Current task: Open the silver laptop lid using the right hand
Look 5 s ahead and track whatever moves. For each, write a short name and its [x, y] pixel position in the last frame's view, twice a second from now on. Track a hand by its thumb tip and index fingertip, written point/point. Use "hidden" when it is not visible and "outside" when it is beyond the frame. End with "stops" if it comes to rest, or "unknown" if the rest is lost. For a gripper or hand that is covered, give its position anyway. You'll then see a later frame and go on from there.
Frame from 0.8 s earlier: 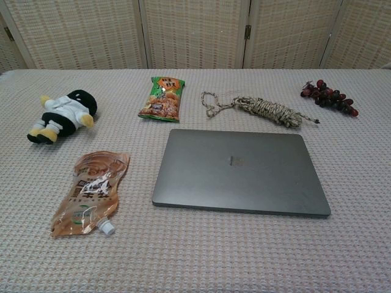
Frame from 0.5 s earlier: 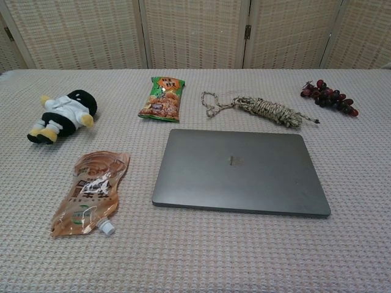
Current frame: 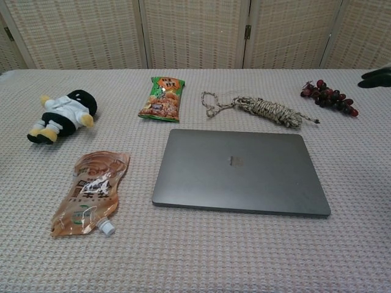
silver laptop: [238, 172] [238, 172] [238, 172] [238, 172] [237, 169] [237, 162] [234, 156] [232, 152] [233, 148] stops
green snack bag: [163, 100] [163, 100] [163, 100] [163, 100] [163, 100] [163, 100] [163, 98] [164, 94] stops
left robot hand: outside outside outside outside outside outside outside [33, 190]/[75, 143] [97, 192]/[135, 153] [133, 190]/[166, 160] [139, 188]/[171, 163]
right robot hand: [390, 150]/[359, 85] [280, 195]/[236, 128] [235, 208]/[194, 151] [232, 213]/[193, 158] [232, 210]/[195, 156] [228, 195]/[194, 153] [224, 183]/[190, 147] [220, 153]/[185, 128] [223, 138]/[190, 113] [224, 131]/[193, 106] [231, 130]/[202, 103]

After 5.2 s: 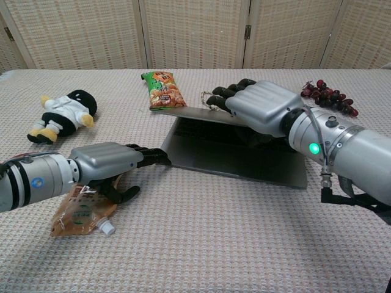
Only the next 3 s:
silver laptop: [233, 145] [236, 128] [239, 114] [239, 107] [239, 104] [237, 103] [236, 103]
left robot hand: [139, 188]/[170, 164] [138, 188]/[169, 164] [137, 188]/[168, 164] [137, 188]/[169, 163] [137, 187]/[169, 163] [135, 187]/[166, 162] [107, 155]/[138, 126]
right robot hand: [236, 129]/[207, 102] [272, 109]/[234, 67] [299, 83]/[266, 42] [309, 63]/[280, 21] [321, 54]/[294, 14] [322, 41]/[301, 12] [359, 24]/[351, 4]

